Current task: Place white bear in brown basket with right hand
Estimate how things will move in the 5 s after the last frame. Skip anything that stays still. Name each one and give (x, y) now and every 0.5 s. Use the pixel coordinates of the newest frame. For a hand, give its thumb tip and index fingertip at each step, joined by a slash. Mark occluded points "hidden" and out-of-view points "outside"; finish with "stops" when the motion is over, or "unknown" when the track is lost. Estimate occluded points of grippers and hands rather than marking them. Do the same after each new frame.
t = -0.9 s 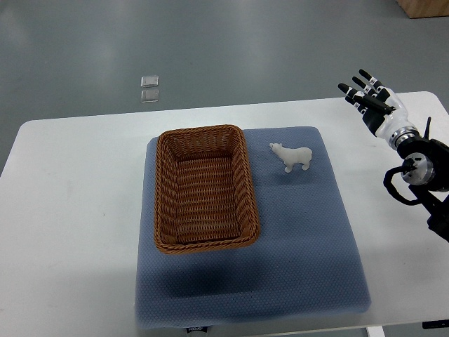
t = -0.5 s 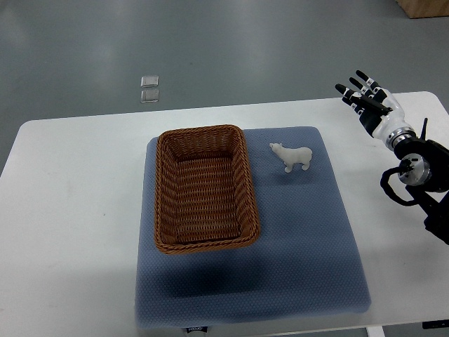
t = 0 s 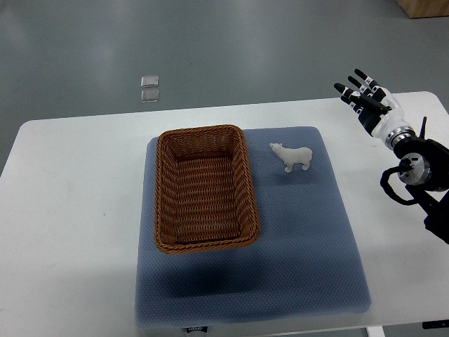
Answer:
white toy bear: (293, 157) (293, 157) (293, 157) (293, 157) (293, 157) (293, 157) (293, 157) (293, 157) (281, 139) (262, 111) (229, 141)
black and white robot hand: (335, 86)/(356, 71) (331, 87)/(351, 71) (327, 89)/(347, 70) (318, 110)/(329, 83) (308, 135)/(308, 99) (297, 161)/(287, 114) (300, 164)/(289, 128) (302, 167)/(290, 141) (292, 149)/(281, 128) (273, 118)/(263, 99) (252, 130)/(231, 93)

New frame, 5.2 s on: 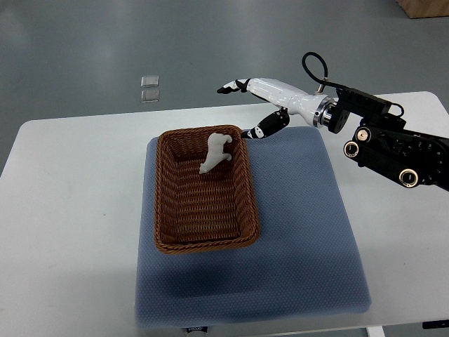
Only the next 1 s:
black and white robot hand: (243, 135)/(218, 91) (284, 111)/(283, 73) (316, 93)/(335, 58)

